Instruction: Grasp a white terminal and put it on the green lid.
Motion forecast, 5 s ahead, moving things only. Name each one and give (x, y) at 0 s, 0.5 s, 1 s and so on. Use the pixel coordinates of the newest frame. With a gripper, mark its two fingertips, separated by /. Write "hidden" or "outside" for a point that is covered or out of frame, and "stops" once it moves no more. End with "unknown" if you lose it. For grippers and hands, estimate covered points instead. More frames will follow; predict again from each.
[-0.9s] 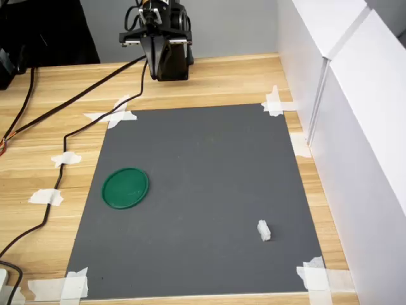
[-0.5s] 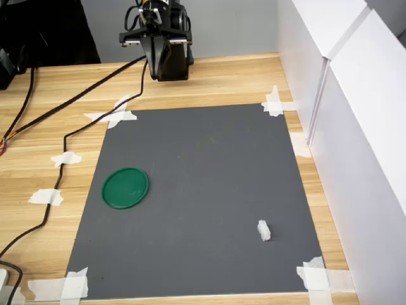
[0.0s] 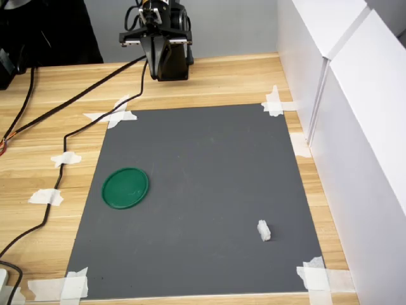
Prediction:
white terminal: (264, 231) (264, 231) (264, 231) (264, 231) (264, 231) (264, 231) (264, 231) (264, 231) (264, 225) (255, 190) (186, 155)
gripper: (157, 79)/(157, 79) (156, 76)/(156, 76) (146, 74)/(146, 74) (143, 91)/(140, 91) (175, 113)/(137, 120) (261, 167)/(220, 180) (280, 209)/(241, 222) (281, 223)/(244, 234) (265, 228)/(258, 230) (265, 191)/(258, 193) (185, 141)/(178, 143)

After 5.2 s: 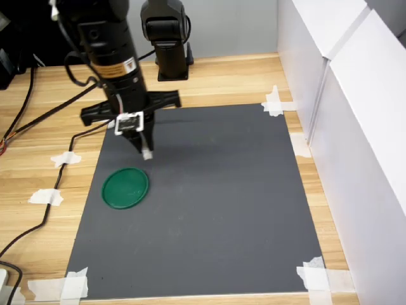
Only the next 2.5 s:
white terminal: (146, 151) (117, 174) (117, 179) stops
gripper: (151, 147)/(145, 148) (121, 171)/(116, 171) (125, 175)/(113, 176) (123, 163)/(90, 166) (125, 91)/(124, 91) (152, 70)/(152, 70)

